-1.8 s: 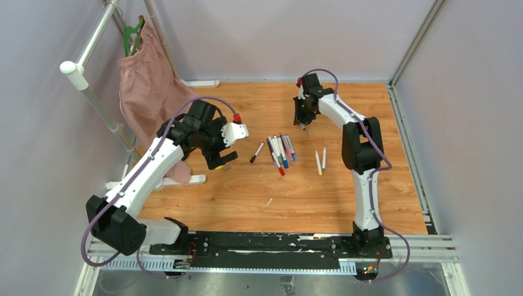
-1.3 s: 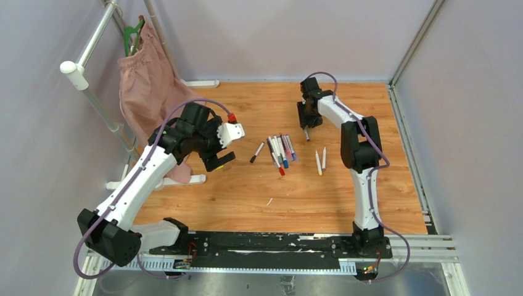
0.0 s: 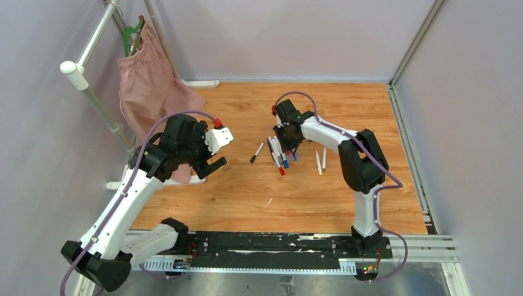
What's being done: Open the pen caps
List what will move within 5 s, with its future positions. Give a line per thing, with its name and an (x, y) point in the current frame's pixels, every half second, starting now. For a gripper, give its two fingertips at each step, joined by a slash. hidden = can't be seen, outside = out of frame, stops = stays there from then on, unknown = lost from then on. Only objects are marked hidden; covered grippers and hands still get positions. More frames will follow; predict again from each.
white marker with purple tip: (288, 146) (290, 146) (290, 146) (287, 148) (286, 150) (287, 150) (284, 148) (257, 139) (238, 137) (238, 138) (233, 162)
purple pen cap: (292, 155) (293, 155) (293, 155) (290, 157) (289, 159) (291, 159) (287, 158) (258, 151) (238, 150) hidden hidden
robot's left gripper: (203, 142)/(216, 166) (203, 145)/(216, 169) (203, 145)/(216, 169) (203, 145)/(216, 169) (203, 145)/(216, 169) (203, 145)/(216, 169) (207, 146)/(220, 170) (226, 144)/(238, 165) (233, 146)/(244, 164) (233, 155)/(233, 156) (219, 167)/(220, 169)
robot's right gripper: (283, 151)/(286, 150) (284, 144)/(287, 143) (289, 145)/(291, 144) (284, 149)/(286, 148) (284, 149)/(285, 149) (287, 151)/(290, 150) (285, 145)/(285, 145) (257, 140)/(257, 140) (237, 139)/(237, 139) (235, 141)/(240, 141) (244, 137)/(252, 137)

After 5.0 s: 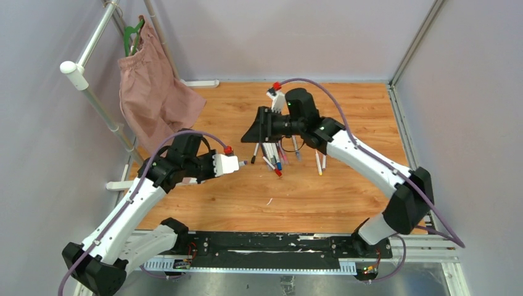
white marker with purple tip: (232, 164) (237, 170) (246, 177) (264, 190) (298, 188) (327, 162) (338, 159) (341, 162) (343, 163) stops
robot's left gripper: (219, 169)/(219, 171) (217, 171)/(217, 173) (218, 174)/(217, 176) (235, 168)/(235, 170) (212, 161)/(212, 163) (220, 167)/(221, 171) (220, 163)/(222, 175) (220, 149)/(224, 165) (218, 145)/(223, 161) stops
robot's right gripper: (242, 140)/(250, 141) (227, 174)/(233, 175) (229, 185)/(230, 185) (252, 187)/(253, 187) (285, 190)/(286, 190) (334, 159)/(335, 159) (340, 162)/(342, 162) (340, 162)/(346, 163) (334, 155)/(340, 155) (322, 156)/(327, 156) (326, 164)/(327, 164)

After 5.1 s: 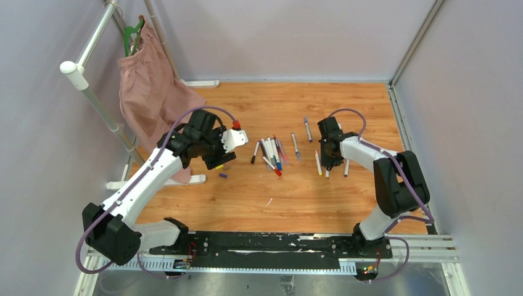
pink highlighter pen: (283, 150) (283, 150) (286, 152) (286, 152) (272, 148) (248, 141) hidden hidden hidden hidden hidden
translucent pink pen cap: (286, 160) (286, 160) (288, 161) (288, 161) (274, 158) (249, 153) hidden hidden hidden hidden hidden
robot's left gripper: (217, 146)/(222, 162) (207, 138)/(218, 162) (204, 140)/(216, 164) (207, 142)/(219, 166) (214, 142)/(227, 165) (233, 143)/(245, 162) (235, 150)/(237, 153) (221, 151)/(222, 155) (216, 168)/(216, 172) (215, 168)/(214, 172) (216, 169)/(214, 182)
robot's right gripper: (327, 165)/(330, 165) (291, 140)/(296, 139) (283, 151)/(284, 151) (282, 151)/(284, 151) (279, 135)/(279, 135) (240, 140)/(240, 140) (236, 138)/(236, 138) (247, 136)/(257, 136) (231, 160)/(238, 163) (223, 179)/(228, 181) (222, 184)/(222, 184)

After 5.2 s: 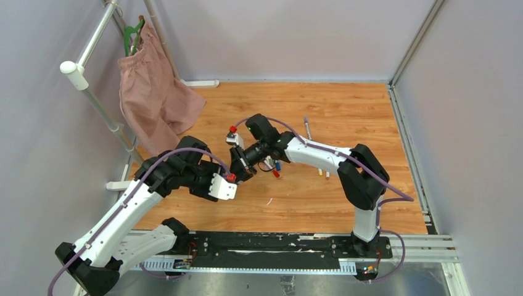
pink highlighter pen: hidden hidden hidden hidden (239, 190) (262, 201) (295, 173) (331, 164) stops
robot's left gripper: (217, 172)/(213, 189) (221, 179)/(217, 193) (222, 180)/(220, 189) (221, 182)/(220, 186) (221, 183)/(220, 186) (214, 174)/(213, 177) (221, 167)/(220, 170) (224, 168)/(225, 172) (226, 155)/(228, 165) (207, 120)/(221, 145) (199, 127)/(217, 149)
robot's right gripper: (227, 187)/(228, 187) (233, 191)/(234, 191) (233, 190)/(233, 190) (228, 189)/(231, 190) (227, 193)/(227, 193) (256, 205)/(256, 205) (288, 175)/(288, 175) (331, 163)/(331, 163) (339, 161)/(339, 161) (334, 159)/(343, 161) (288, 140)/(291, 140)

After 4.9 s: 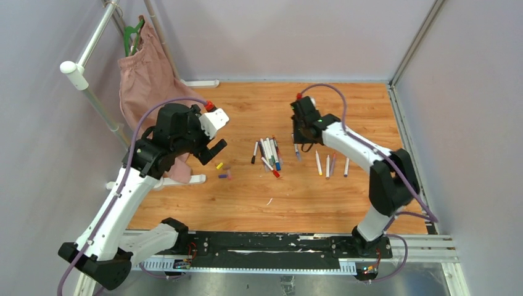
red-orange pen: (278, 149) (279, 149) (280, 149) (282, 150) (276, 140) (246, 136) (236, 135) (230, 151) hidden hidden hidden
clear pen cap: (281, 159) (282, 159) (282, 159) (285, 160) (281, 149) hidden (230, 146) hidden hidden hidden hidden
robot's left gripper: (199, 125)/(217, 148) (197, 132)/(215, 154) (196, 132)/(214, 154) (199, 135)/(216, 157) (208, 144)/(226, 163) (226, 145)/(242, 161) (234, 153)/(238, 157) (220, 157)/(221, 158) (211, 167)/(211, 169) (212, 167)/(211, 169) (212, 172)/(212, 174)
robot's right gripper: (297, 140)/(301, 140) (277, 147)/(278, 147) (279, 148)/(281, 147) (282, 148)/(282, 148) (277, 130)/(277, 130) (243, 140)/(243, 140) (236, 137)/(236, 137) (246, 124)/(255, 124) (234, 164)/(241, 165) (224, 180)/(228, 182) (221, 183)/(221, 183)

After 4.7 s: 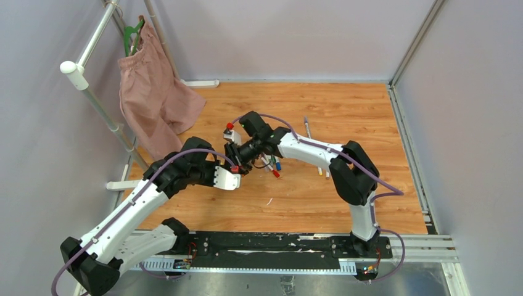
red-orange pen: hidden (255, 186) (284, 178) (332, 166) (339, 164) (337, 164) (337, 164) hidden hidden hidden hidden
robot's left gripper: (211, 169)/(211, 171) (215, 171)/(215, 173) (207, 162)/(207, 164) (229, 157)/(229, 159) (227, 165)/(228, 168) (222, 144)/(232, 165) (206, 138)/(220, 159) (195, 138)/(212, 158) (193, 146)/(210, 165) stops
robot's right gripper: (221, 182)/(224, 183) (227, 185)/(227, 185) (267, 200)/(267, 200) (325, 163)/(325, 164) (341, 165)/(341, 165) (339, 161)/(341, 161) (335, 153)/(342, 155) (279, 139)/(282, 138) (277, 149)/(280, 149) (275, 144)/(280, 143) (273, 150)/(277, 149)

